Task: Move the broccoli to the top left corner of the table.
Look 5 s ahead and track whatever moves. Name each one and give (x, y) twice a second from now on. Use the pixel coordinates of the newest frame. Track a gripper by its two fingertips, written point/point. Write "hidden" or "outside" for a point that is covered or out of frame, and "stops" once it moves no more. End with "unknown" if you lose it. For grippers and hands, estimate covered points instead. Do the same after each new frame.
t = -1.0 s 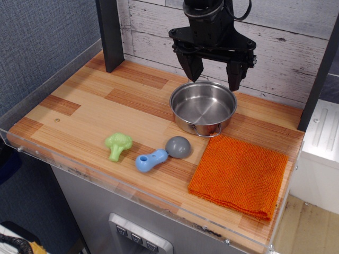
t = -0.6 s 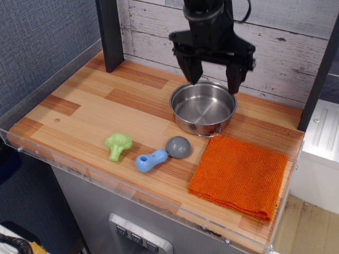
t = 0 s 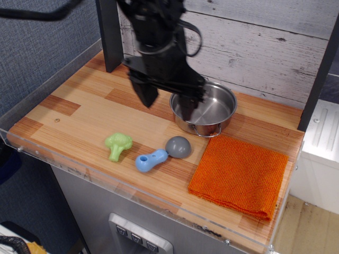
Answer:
green toy broccoli: (118, 145) (119, 145) (121, 145) (123, 144) (122, 144) (117, 119) (111, 76) (122, 74) (127, 78) (124, 78) (122, 78)
black robot gripper: (148, 107)/(186, 120) (121, 122)/(157, 135) (109, 142)/(145, 155) (107, 152)/(138, 161) (106, 152)/(136, 160) (102, 127)/(132, 133) (97, 86)/(128, 89) (109, 83)/(137, 86) (114, 87)/(140, 89) (109, 88)/(138, 89) (104, 93)/(136, 92)

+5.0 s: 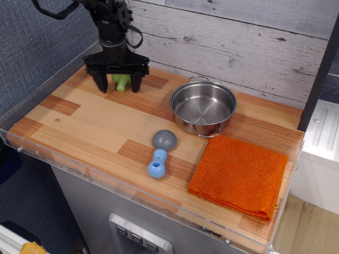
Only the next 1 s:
black robot gripper: (104, 93)/(136, 92) (93, 69)/(128, 67) (83, 62)/(121, 60)

